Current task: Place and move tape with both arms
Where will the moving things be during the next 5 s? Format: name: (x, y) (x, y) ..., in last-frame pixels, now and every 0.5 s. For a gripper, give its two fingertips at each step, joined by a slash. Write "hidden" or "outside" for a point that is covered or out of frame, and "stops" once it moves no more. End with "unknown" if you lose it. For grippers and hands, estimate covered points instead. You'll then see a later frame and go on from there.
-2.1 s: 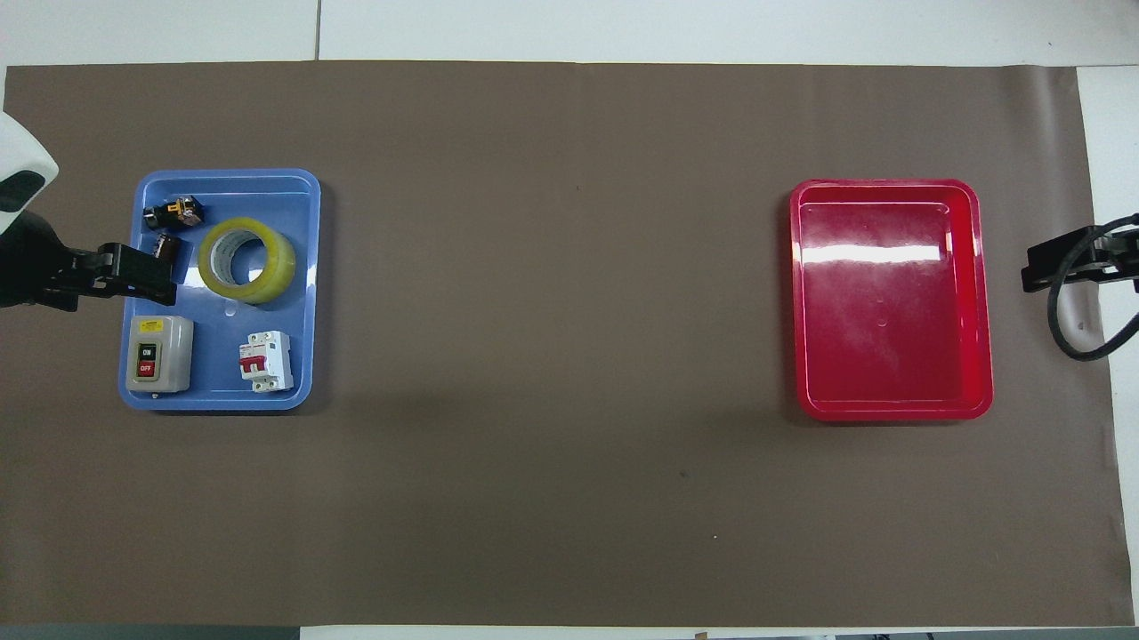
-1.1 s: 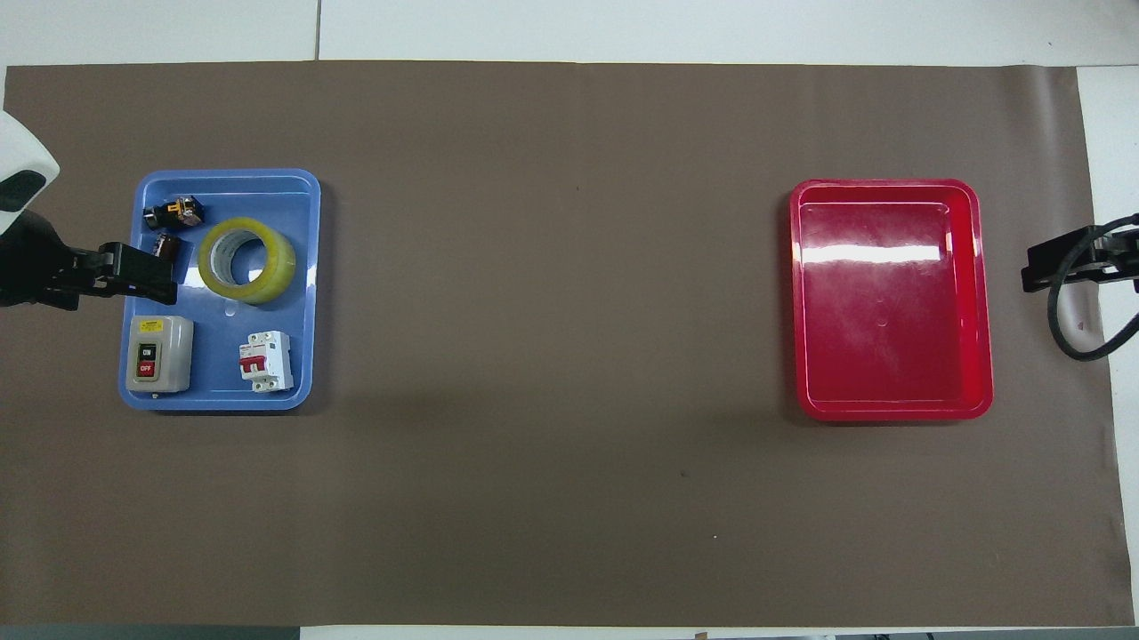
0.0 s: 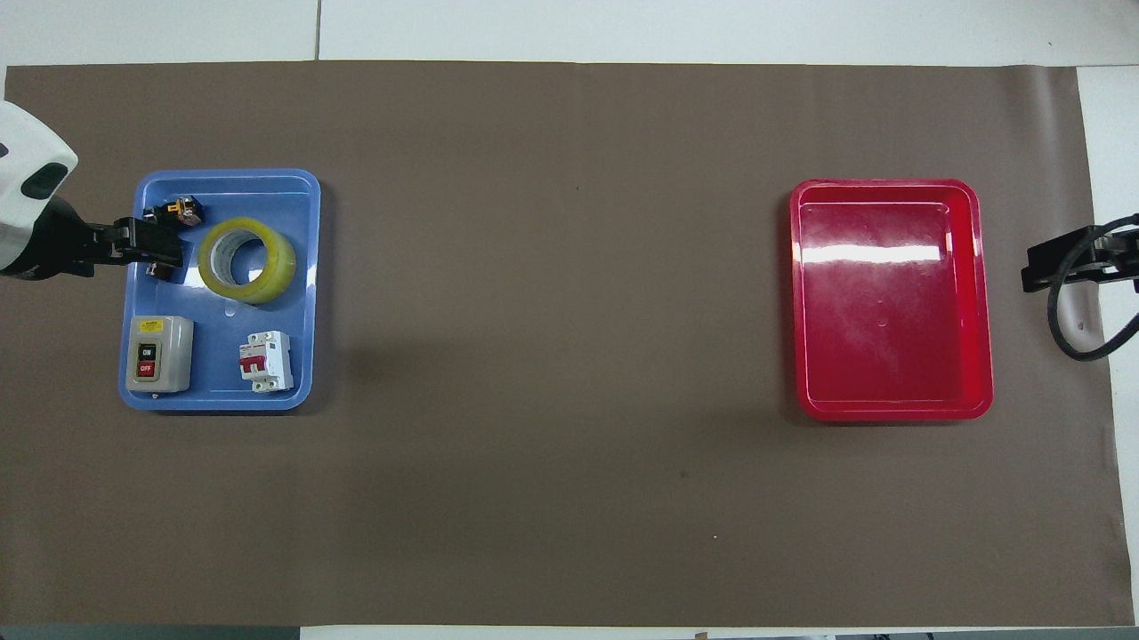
yellow tape roll: (246, 260) (246, 260) (246, 260) (251, 266) (296, 243) (528, 246) (604, 292) (593, 295) stops
robot's left gripper: (170, 253)/(86, 263) (197, 242)/(134, 256) (220, 265)/(187, 275) (218, 274)/(205, 278) (242, 239)/(226, 244) (509, 264)/(496, 272) (578, 299)/(566, 306) (571, 289)/(535, 309) (331, 224)/(252, 255) (139, 294)/(40, 305) (129, 303)/(32, 316)
robot's right gripper: outside/(1033, 279) outside/(1033, 279) outside/(1033, 279) outside/(1033, 279) outside/(1033, 279) outside/(1033, 279) (1137, 279)/(1032, 279) (1133, 281)/(1028, 281) (1096, 271)/(995, 280) (815, 248)/(740, 271) (667, 289)/(605, 304)

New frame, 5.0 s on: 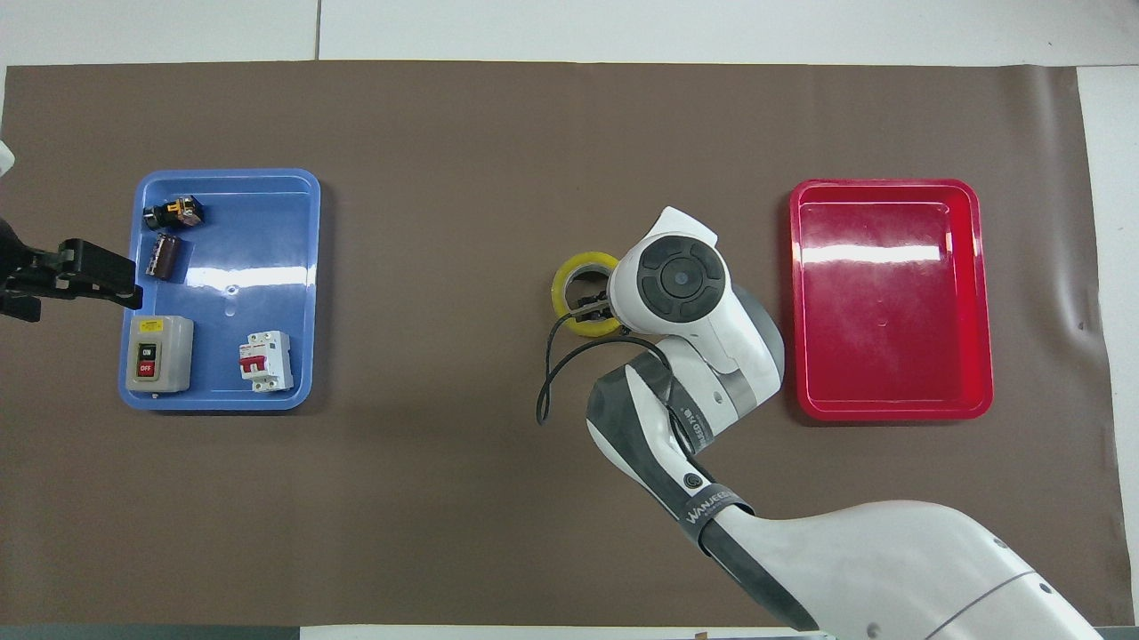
yellow tape roll: (593, 293) (593, 293) (606, 286) (701, 265) (858, 278) (896, 303) (895, 313) stops
robot's left gripper: (130, 299)/(32, 312) (146, 291)/(52, 304) (159, 291)/(65, 302) (162, 291)/(67, 300) (153, 290)/(58, 301) stops
robot's right gripper: (664, 289)/(602, 304) (656, 282)/(604, 294) (640, 283)/(626, 286) (728, 252)/(713, 255) (909, 258)/(895, 264) (930, 291)/(917, 298) (927, 291)/(914, 298) (975, 250)/(909, 270) (1110, 288)/(1008, 285) outside/(1065, 272) outside/(1050, 268)

